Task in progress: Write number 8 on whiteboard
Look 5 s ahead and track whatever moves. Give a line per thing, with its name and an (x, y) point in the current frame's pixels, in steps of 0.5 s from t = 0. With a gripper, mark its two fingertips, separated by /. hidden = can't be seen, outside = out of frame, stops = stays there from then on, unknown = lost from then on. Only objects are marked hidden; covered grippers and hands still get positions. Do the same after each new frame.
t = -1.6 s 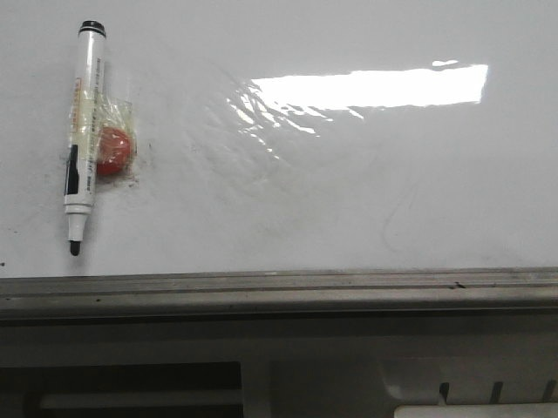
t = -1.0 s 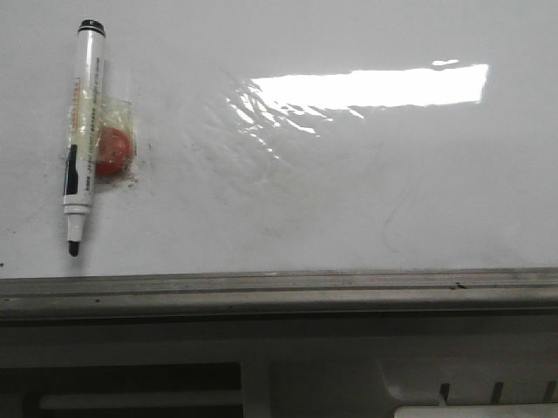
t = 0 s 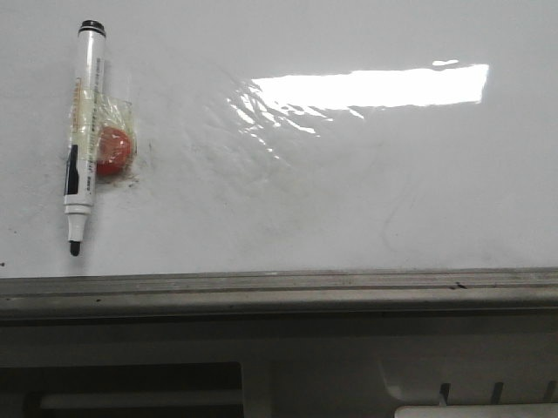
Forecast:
white marker with taped red magnet: (89, 138) (89, 138) (89, 138) (91, 137) (101, 132) (153, 138) (197, 138) (192, 135) (199, 52) (247, 7) (293, 35)
left gripper: outside outside (70, 162)/(61, 159) (113, 192)/(89, 179) (106, 207)/(85, 192) (132, 235)/(111, 201) (165, 233)/(146, 188) (168, 227)/(146, 181) outside outside outside
right gripper: outside outside outside outside outside (452, 215)/(493, 218) (160, 49)/(289, 47) (176, 106)/(225, 98) outside outside outside

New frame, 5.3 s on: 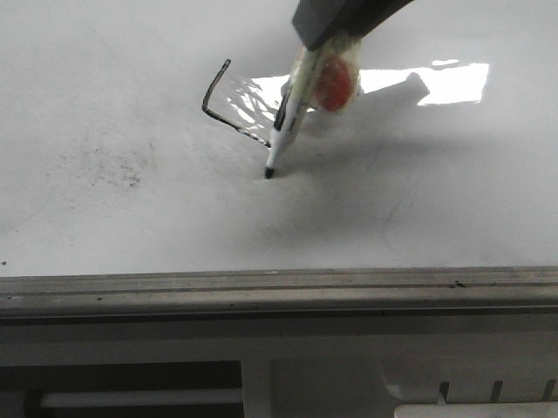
white marker with taped red magnet: (312, 66) (278, 25) (228, 4) (187, 22) (186, 44) (171, 59) (121, 101) (94, 126) (99, 126) stops
left gripper: outside outside outside (134, 95)/(101, 59) (187, 103)/(157, 71) (174, 113)/(145, 91) (130, 136)/(100, 135) (106, 138)/(67, 157) (112, 113)/(52, 146) outside outside
right gripper: (303, 37)/(344, 33) outside outside outside (168, 19)/(235, 11) (138, 20)/(242, 29) (146, 35)/(254, 43) (171, 31)/(259, 37) (213, 2)/(254, 8) outside outside

